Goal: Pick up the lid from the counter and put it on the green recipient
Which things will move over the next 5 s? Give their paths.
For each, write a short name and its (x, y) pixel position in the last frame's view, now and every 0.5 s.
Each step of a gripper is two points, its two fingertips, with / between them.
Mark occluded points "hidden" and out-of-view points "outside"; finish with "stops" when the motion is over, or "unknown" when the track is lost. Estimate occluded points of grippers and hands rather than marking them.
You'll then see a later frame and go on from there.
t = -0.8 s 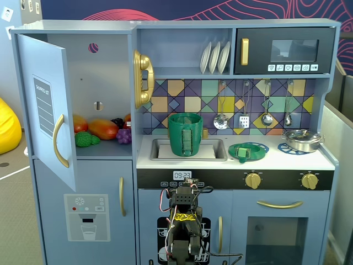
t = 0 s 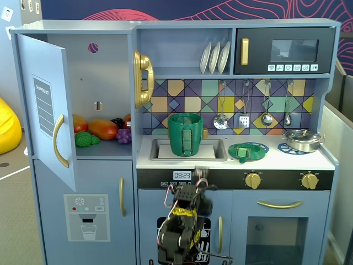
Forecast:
green lid: (247, 152) (247, 152) (247, 152) (247, 152) (247, 152) (247, 152) (238, 137) (228, 119) (213, 113) (197, 110) (187, 112)
black robot gripper: (204, 198)/(207, 198) (221, 173)/(231, 174) (230, 162)/(244, 164) (236, 156)/(252, 158) (238, 154)/(251, 156) (240, 152)/(250, 153) (232, 137)/(241, 138) (222, 119)/(231, 120) (208, 113)/(217, 114) (193, 110)/(202, 110) (183, 110)/(193, 110)

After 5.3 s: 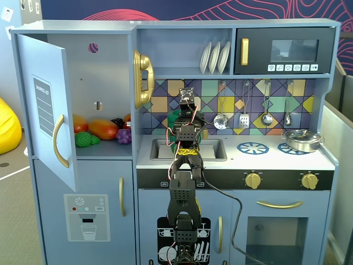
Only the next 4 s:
black robot gripper: (183, 114)/(192, 114) (181, 116)/(191, 116) (183, 116)/(199, 116) (179, 105)/(204, 105) (179, 109)/(200, 110) (186, 157)/(196, 157) (187, 180)/(193, 180) (187, 196)/(191, 196) (187, 206)/(190, 206)

